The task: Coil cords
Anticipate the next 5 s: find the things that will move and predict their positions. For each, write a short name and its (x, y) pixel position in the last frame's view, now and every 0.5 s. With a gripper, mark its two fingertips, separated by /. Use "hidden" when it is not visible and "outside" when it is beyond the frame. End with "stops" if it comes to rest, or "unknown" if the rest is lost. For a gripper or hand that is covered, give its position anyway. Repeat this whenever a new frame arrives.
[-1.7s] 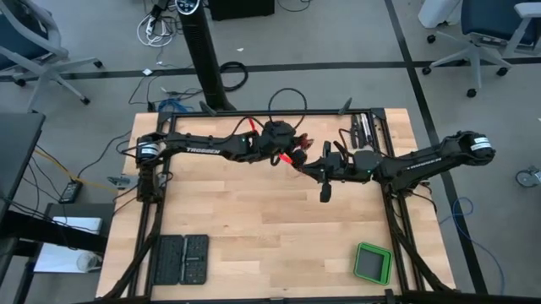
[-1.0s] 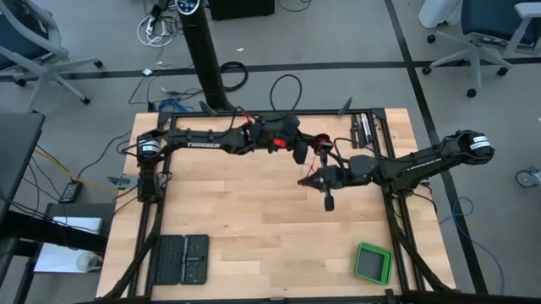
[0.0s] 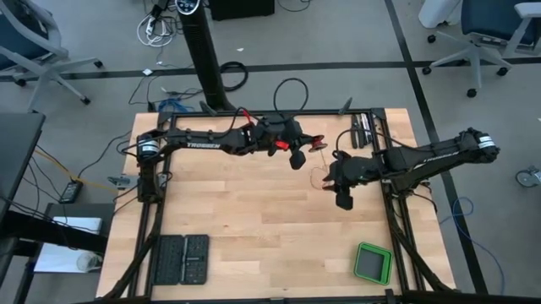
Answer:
spool of red wire: (317, 144) (313, 146) (309, 149) (314, 152) (316, 151) (314, 141) (314, 139) (314, 140) (296, 158) (270, 162) (271, 150)
thin red wire: (319, 173) (316, 175) (313, 177) (312, 179) (312, 179) (311, 176) (311, 175) (313, 173) (318, 163) (314, 156) (314, 155)
robot's left gripper: (312, 136)/(312, 136) (310, 134)/(310, 134) (305, 143)/(305, 143) (309, 140)/(309, 140) (312, 147)/(312, 147) (310, 137)/(310, 137) (309, 134)/(309, 134) (309, 134)/(309, 134) (296, 153)/(296, 153) (267, 161)/(267, 161) (274, 145)/(274, 145)
robot's right gripper: (324, 189)/(324, 182) (331, 188)/(332, 180) (317, 178)/(319, 171) (319, 181)/(320, 176) (313, 178)/(314, 171) (311, 169)/(312, 163) (314, 176)/(314, 171) (317, 171)/(318, 169) (327, 150)/(327, 150) (328, 142)/(328, 142) (331, 142)/(331, 142)

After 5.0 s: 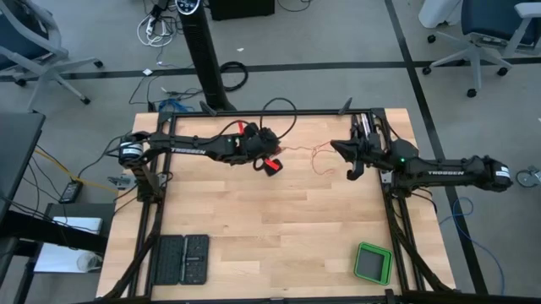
spool of red wire: (271, 150) (292, 133) (310, 125) (315, 134) (317, 139) (316, 142) (314, 145) (315, 144) stops
thin red wire: (314, 155) (312, 160) (304, 168) (302, 172) (312, 174) stops
robot's left gripper: (274, 145)/(274, 145) (291, 132)/(291, 132) (301, 116)/(301, 116) (311, 135)/(311, 135) (311, 135)/(311, 135) (311, 137)/(311, 138) (310, 142)/(310, 142) (310, 139)/(310, 139) stops
robot's right gripper: (331, 142)/(331, 142) (325, 149)/(325, 149) (303, 168)/(303, 168) (301, 169)/(301, 169) (304, 180)/(304, 175) (326, 185)/(326, 178) (314, 169)/(317, 162) (307, 175)/(309, 169) (306, 171)/(307, 165) (305, 165)/(307, 159) (306, 161)/(307, 161)

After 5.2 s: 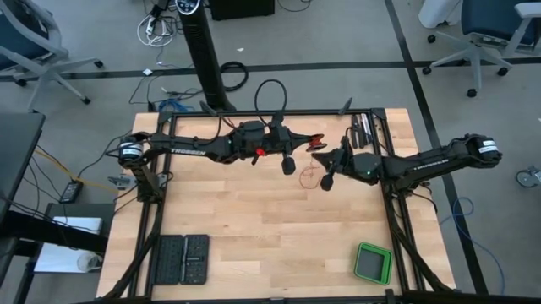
spool of red wire: (315, 143) (305, 143) (300, 138) (295, 134) (298, 150) (301, 166) stops
thin red wire: (310, 174) (319, 160) (310, 156) (302, 153) (308, 155) (315, 157) stops
robot's left gripper: (310, 138)/(310, 139) (300, 138)/(300, 138) (296, 137)/(296, 137) (289, 131)/(290, 132) (293, 146)/(293, 146) (299, 165)/(299, 165) (294, 165)/(294, 166) (293, 169)/(293, 169) (293, 164)/(293, 164) stops
robot's right gripper: (312, 155)/(312, 154) (316, 143)/(316, 142) (302, 145)/(303, 143) (304, 149)/(306, 144) (310, 153)/(311, 149) (316, 168)/(316, 164) (309, 168)/(309, 164) (306, 170)/(306, 167) (310, 171)/(309, 168) (308, 169)/(308, 166) (305, 166)/(305, 163)

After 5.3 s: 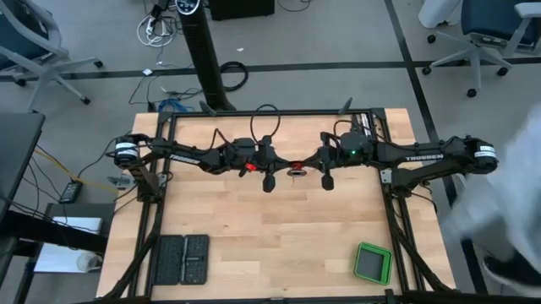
spool of red wire: (297, 169) (302, 164) (303, 163) (299, 165) (297, 166) (297, 165) (303, 159) (312, 152) (316, 149) (312, 150) (296, 159)
robot's left gripper: (292, 164)/(293, 164) (288, 155)/(290, 163) (288, 149)/(290, 160) (296, 151)/(297, 161) (297, 156)/(298, 162) (295, 159)/(295, 159) (304, 152)/(304, 152) (311, 144)/(311, 144) (311, 144)/(311, 144) (310, 143)/(310, 143) (291, 157)/(291, 157)
robot's right gripper: (301, 165)/(301, 165) (304, 162)/(304, 162) (310, 159)/(310, 159) (303, 161)/(303, 161) (303, 161)/(303, 161) (317, 153)/(318, 151) (313, 170)/(314, 167) (310, 172)/(311, 166) (311, 168)/(311, 168) (315, 166)/(315, 165) (328, 152)/(328, 152)

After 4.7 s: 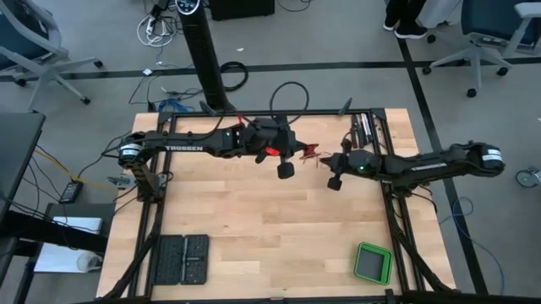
spool of red wire: (309, 151) (287, 165) (305, 159) (318, 132) (332, 133) (333, 136) (329, 138) (323, 140) (314, 146) (309, 149) (303, 154)
thin red wire: (320, 158) (320, 154) (321, 158) (312, 169) (319, 165) (318, 163) (317, 164) (315, 165) (319, 160) (323, 153) (327, 151)
robot's left gripper: (306, 146)/(306, 146) (287, 160)/(287, 160) (302, 154)/(302, 154) (311, 128)/(311, 128) (325, 128)/(325, 128) (327, 133)/(327, 133) (324, 131)/(324, 131) (319, 136)/(319, 136) (311, 142)/(311, 142) (307, 145)/(307, 145) (304, 136)/(304, 136)
robot's right gripper: (320, 160)/(320, 160) (331, 149)/(331, 149) (330, 143)/(330, 143) (316, 155)/(316, 155) (318, 157)/(318, 157) (321, 148)/(321, 148) (321, 147)/(321, 147) (321, 146)/(321, 146) (328, 142)/(328, 142) (330, 146)/(330, 146) (342, 166)/(342, 166)

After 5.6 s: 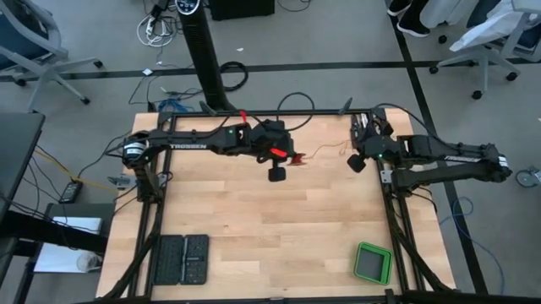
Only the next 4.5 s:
spool of red wire: (297, 160) (301, 171) (305, 182) (306, 180) (307, 179) (308, 178) (294, 171) (289, 167) stops
thin red wire: (332, 149) (320, 164) (308, 179) (314, 173) (320, 167) (325, 161) (325, 161) (324, 158) (324, 153) (324, 149)
robot's left gripper: (295, 154)/(295, 154) (286, 163)/(286, 163) (303, 174)/(303, 174) (308, 173)/(308, 173) (309, 171)/(309, 171) (305, 172)/(305, 172) (293, 167)/(293, 167) (283, 161)/(283, 161) (284, 161)/(284, 161) (291, 160)/(291, 160)
robot's right gripper: (353, 140)/(354, 139) (338, 158)/(341, 152) (315, 176)/(315, 170) (308, 181)/(308, 174) (307, 178)/(307, 175) (315, 166)/(315, 166) (328, 158)/(328, 158) (336, 146)/(336, 146) (337, 138)/(337, 138) (327, 136)/(327, 136)

